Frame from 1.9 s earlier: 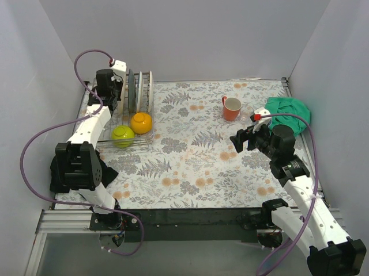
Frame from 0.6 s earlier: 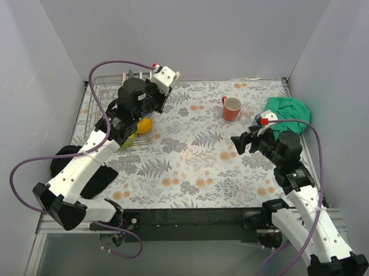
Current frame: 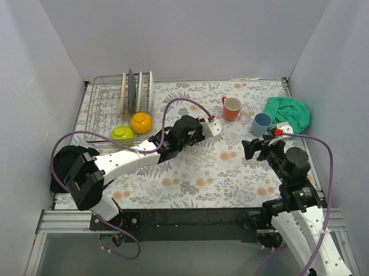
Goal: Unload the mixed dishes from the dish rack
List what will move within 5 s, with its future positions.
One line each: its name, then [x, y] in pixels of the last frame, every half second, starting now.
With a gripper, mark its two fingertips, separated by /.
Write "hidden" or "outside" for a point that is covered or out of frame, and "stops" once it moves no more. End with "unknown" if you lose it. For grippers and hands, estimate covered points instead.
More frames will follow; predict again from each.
robot's left gripper: [198, 125]/[200, 128] [200, 125]/[201, 128] [201, 125]/[202, 129] [200, 129]/[207, 144] [206, 128]/[218, 144] [169, 94]/[189, 100] [103, 85]/[123, 78] [107, 93]/[123, 86] [112, 95]/[125, 90] [113, 92]/[126, 91] [114, 93]/[124, 92]
robot's right gripper: [243, 140]/[263, 135] [247, 142]/[267, 138] [247, 142]/[267, 139] [247, 142]/[268, 139] [249, 142]/[270, 139] [250, 142]/[271, 139] [246, 144]/[266, 140] [243, 145]/[263, 140] stops

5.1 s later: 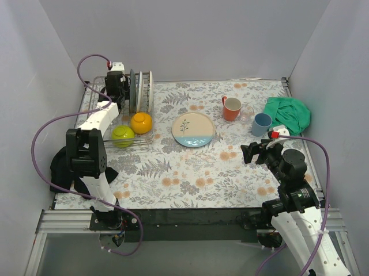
cream and pink plate: [122, 94] [122, 94] [121, 90] hidden hidden [201, 94] [193, 126] [191, 128] [191, 130] [192, 130] [195, 133]
robot's left gripper: [115, 93]/[123, 93] [121, 93]/[124, 93] [120, 89]/[123, 89] [116, 75]/[120, 75] [155, 63]/[159, 65] [204, 96]/[206, 99] [199, 129]/[200, 131] [199, 130]/[201, 132] [198, 135]/[202, 143] [197, 128]/[206, 142] [199, 128]/[210, 144]
robot's right gripper: [242, 145]/[261, 140] [241, 145]/[261, 140] [241, 145]/[261, 140] [241, 145]/[261, 139] [242, 145]/[261, 139] [249, 143]/[269, 139] stops

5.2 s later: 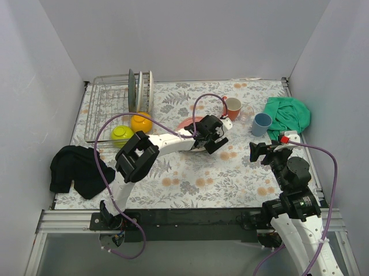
dark blue floral plate: [131, 91] [131, 91] [131, 91] [131, 91] [131, 91] [131, 91] [131, 91] [131, 91] [130, 91] [123, 77] hidden
robot's left gripper: [202, 132]/[213, 147] [202, 131]/[215, 145] [204, 135]/[217, 149] [205, 138]/[220, 152] [175, 94]/[196, 99] [114, 84]/[135, 79] [118, 87]/[133, 82] [131, 85]/[134, 84] [131, 83]/[132, 83] [126, 71]/[128, 71] [149, 58]/[151, 58]

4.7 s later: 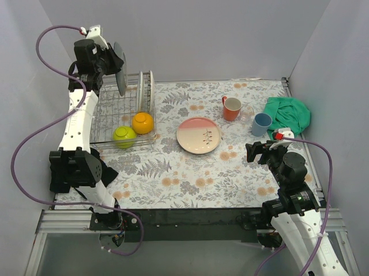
dark blue floral plate: [120, 69] hidden hidden [201, 132] stops
robot's left gripper: [121, 61]/[123, 61] [181, 71]/[183, 72] [219, 122]/[220, 124] [211, 140]/[212, 141] [210, 141]/[211, 143] [205, 138]/[211, 149] [204, 135]/[216, 152] [201, 129]/[217, 142] [135, 88]/[155, 85] [129, 85]/[146, 80] [140, 92]/[145, 90]
robot's right gripper: [247, 144]/[267, 140] [248, 143]/[268, 140] [252, 142]/[273, 140] [253, 141]/[274, 140] [253, 141]/[274, 140] [253, 141]/[274, 140] [253, 141]/[274, 140] [253, 141]/[274, 140] stops

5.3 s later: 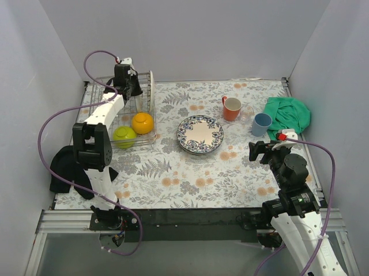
white watermelon-pattern plate: [137, 91] [137, 90] [127, 72] hidden [207, 125] [203, 132] [201, 136] stops
robot's left gripper: [138, 90]/[141, 89] [137, 89]/[140, 88] [128, 67]/[131, 67] [179, 81]/[182, 83] [205, 124]/[207, 127] [205, 141]/[206, 144] [205, 142]/[207, 147] [202, 137]/[209, 152] [201, 135]/[211, 153] [201, 144]/[212, 162] [194, 133]/[208, 148]

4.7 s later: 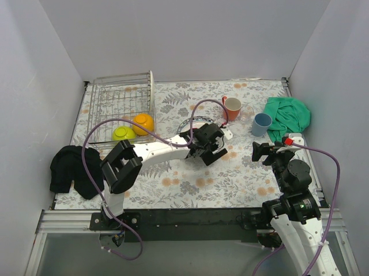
white plate with dark stripes: [152, 92] [152, 92] [152, 92] [152, 92] [152, 92] [151, 92] [150, 89] [148, 77] [177, 88] hidden [202, 132]
robot's left gripper: [198, 140]/[210, 157] [196, 133]/[210, 147] [163, 95]/[184, 99] [139, 86]/[158, 82] [150, 90]/[157, 89] [150, 89]/[152, 88] [149, 86]/[151, 86] [146, 72]/[149, 72] [183, 85]/[186, 86] [207, 124]/[209, 126] [207, 140]/[208, 142]

